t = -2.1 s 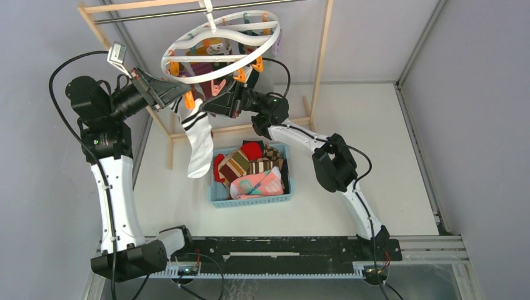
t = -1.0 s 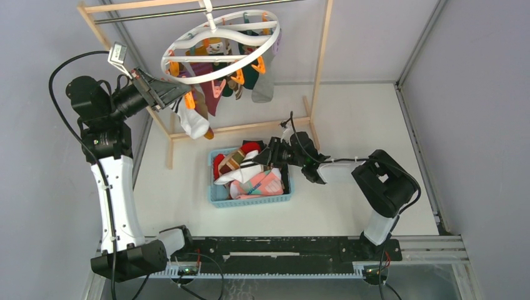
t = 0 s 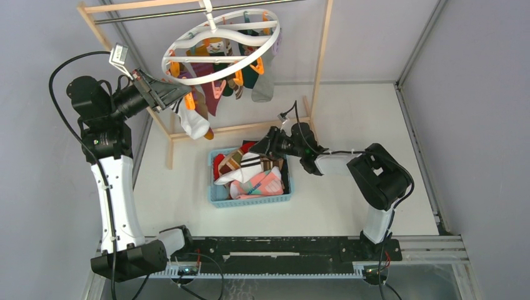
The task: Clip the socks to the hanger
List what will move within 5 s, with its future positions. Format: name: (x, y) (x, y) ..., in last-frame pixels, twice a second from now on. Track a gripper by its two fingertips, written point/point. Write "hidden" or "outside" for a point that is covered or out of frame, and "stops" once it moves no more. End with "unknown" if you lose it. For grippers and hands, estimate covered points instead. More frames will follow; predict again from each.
white sock with black stripes: (240, 172) (240, 172) (240, 172) (227, 157) (206, 151) (202, 143) (206, 137) (210, 136) (202, 139) stops
robot's right gripper: (249, 150)/(253, 152) (247, 151)/(252, 152) (249, 154)/(249, 154) (225, 132)/(225, 132) (201, 120)/(201, 120) (199, 109)/(199, 109) (198, 107)/(198, 107) (197, 106)/(197, 106) (195, 108)/(195, 108) (193, 105)/(193, 105) (192, 103)/(192, 103)

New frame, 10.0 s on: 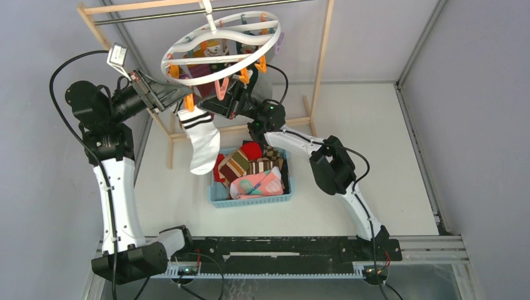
white sock with black stripes: (201, 138) (200, 136) (203, 134) (197, 134) (195, 131) (206, 124) (208, 114) (208, 119) (204, 114) (204, 118) (196, 117)
robot's left gripper: (192, 89)/(192, 89) (192, 89)/(192, 89) (192, 89)/(192, 89) (192, 89)/(193, 90) (192, 92)/(195, 95) (186, 113)/(193, 114) (186, 119)/(195, 121) (187, 121)/(195, 123) (188, 122)/(194, 124) (168, 126)/(181, 124) (157, 141)/(172, 136)
robot's right gripper: (196, 103)/(196, 103) (196, 100)/(196, 100) (195, 100)/(195, 100) (195, 100)/(195, 100) (195, 99)/(195, 99) (200, 97)/(197, 95) (216, 106)/(212, 98) (217, 104)/(220, 93) (237, 110)/(243, 98) (265, 125)/(276, 113) (271, 127)/(283, 118)

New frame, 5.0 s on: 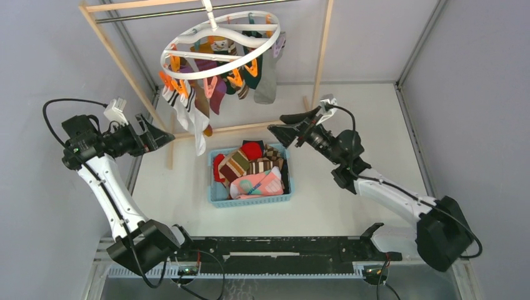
robot's left gripper: (157, 141)/(173, 136) (159, 142)/(174, 137) (160, 141)/(175, 137) (161, 140)/(176, 137) (160, 140)/(175, 137) (157, 138)/(174, 136) (151, 128)/(170, 128) (165, 107)/(187, 120) (169, 85)/(191, 94) (181, 83)/(201, 92) (179, 79)/(199, 86)
robot's right gripper: (268, 127)/(279, 118) (223, 102)/(228, 90) (212, 93)/(213, 82) (204, 95)/(204, 86) (204, 92)/(204, 89) (200, 97)/(201, 94) (197, 90)/(200, 88) (195, 90)/(197, 88) (192, 91)/(195, 89) (190, 91)/(193, 89) (188, 93)/(190, 91)

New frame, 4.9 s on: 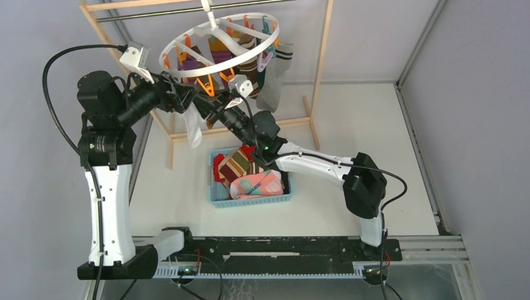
pink patterned sock: (257, 185) (257, 185) (257, 185) (257, 185) (257, 185) (257, 185) (257, 185) (257, 185) (257, 185) (248, 179) (223, 160)
robot's left gripper: (179, 79)/(199, 86) (180, 80)/(198, 86) (189, 82)/(196, 84) (189, 82)/(193, 83) (190, 83)/(194, 84) (191, 85)/(195, 86) (192, 86)/(196, 87) (192, 87)/(196, 88) (192, 88)/(196, 89) (192, 88)/(196, 89) (199, 89)/(202, 89)
robot's right gripper: (188, 93)/(191, 91) (187, 94)/(189, 92) (187, 95)/(190, 93) (197, 113)/(213, 97) (234, 130)/(253, 122) (245, 171)/(258, 165) (238, 202)/(245, 188) (241, 202)/(244, 188) (241, 197)/(242, 194) (236, 185)/(236, 185) (210, 133)/(210, 133)

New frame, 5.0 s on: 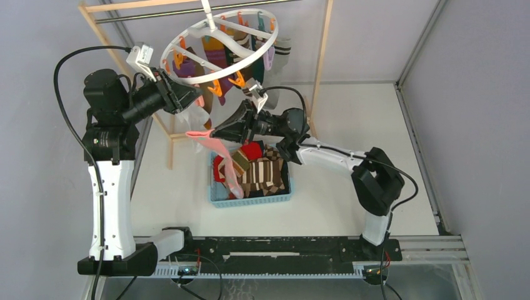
pink patterned sock: (222, 159) (217, 150) (216, 143) (216, 143) (216, 140) (217, 139) (220, 135) (221, 135) (222, 131) (213, 138) (211, 133)
robot's left gripper: (199, 89)/(202, 89) (202, 88)/(204, 88) (203, 88)/(206, 89) (205, 89)/(207, 89) (206, 89)/(208, 90) (206, 89)/(208, 90) (206, 89)/(208, 90) (205, 88)/(208, 89) (204, 88)/(208, 89) (196, 98)/(210, 101) (164, 126)/(184, 127)
robot's right gripper: (210, 133)/(210, 133) (210, 116)/(210, 116) (211, 109)/(211, 109) (211, 105)/(211, 105) (212, 104)/(212, 104) (215, 102)/(215, 102) (215, 99)/(215, 99) (212, 98)/(212, 98) (210, 96)/(210, 96) (216, 104)/(211, 98) (253, 132)/(257, 124)

